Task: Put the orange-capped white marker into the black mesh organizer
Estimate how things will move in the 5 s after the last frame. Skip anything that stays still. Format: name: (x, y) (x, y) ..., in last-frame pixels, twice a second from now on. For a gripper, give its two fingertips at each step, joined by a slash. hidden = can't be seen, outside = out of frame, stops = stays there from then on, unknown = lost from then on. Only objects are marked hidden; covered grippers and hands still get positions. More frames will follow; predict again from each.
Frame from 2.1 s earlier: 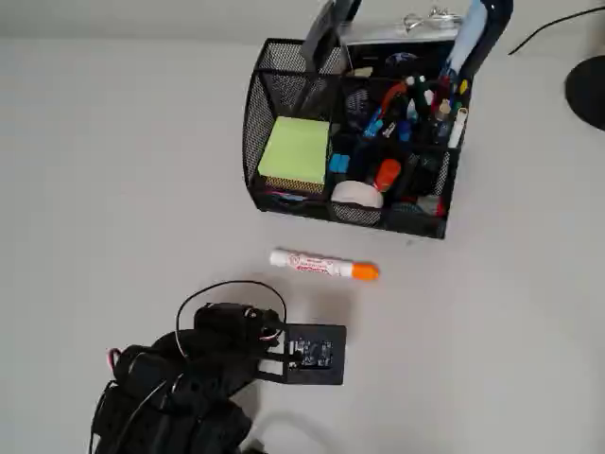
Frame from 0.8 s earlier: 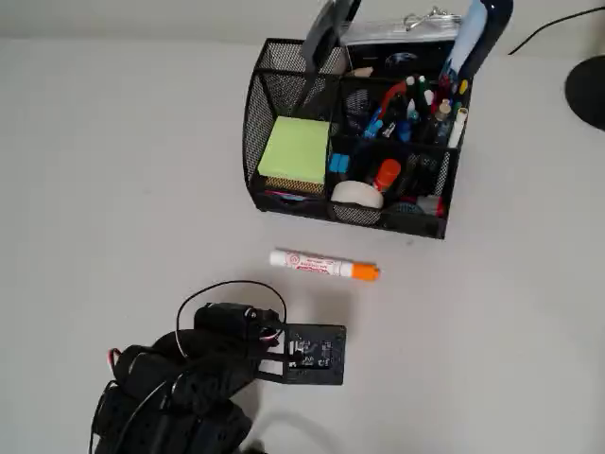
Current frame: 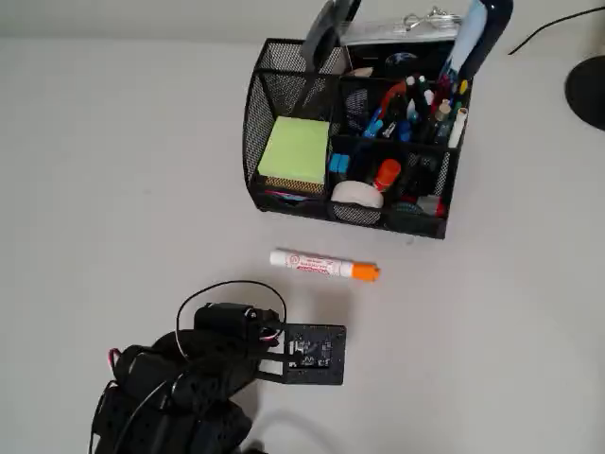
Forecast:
orange-capped white marker: (324, 265) (324, 265) (324, 265) (322, 268) (319, 273) (321, 263) (335, 106) (372, 68) (380, 88) (356, 125) (350, 134)
gripper: (275, 334)/(275, 334) (289, 326)/(289, 307) (310, 305)/(319, 265) (327, 293)/(342, 259) (324, 286)/(330, 272) (328, 270)/(329, 259) (353, 110)/(344, 97) (396, 51)/(384, 39) (400, 79)/(390, 70) (390, 99)/(331, 67) (373, 98)/(330, 51)

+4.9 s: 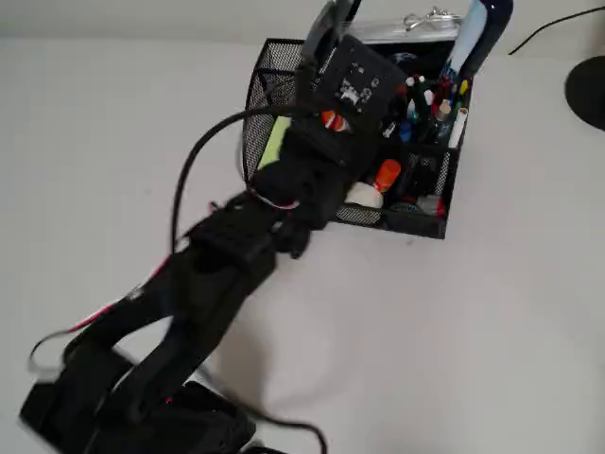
gripper: (381, 95)/(326, 51) (335, 193)/(335, 190) (290, 292)/(290, 292) (286, 338)/(286, 338) stops

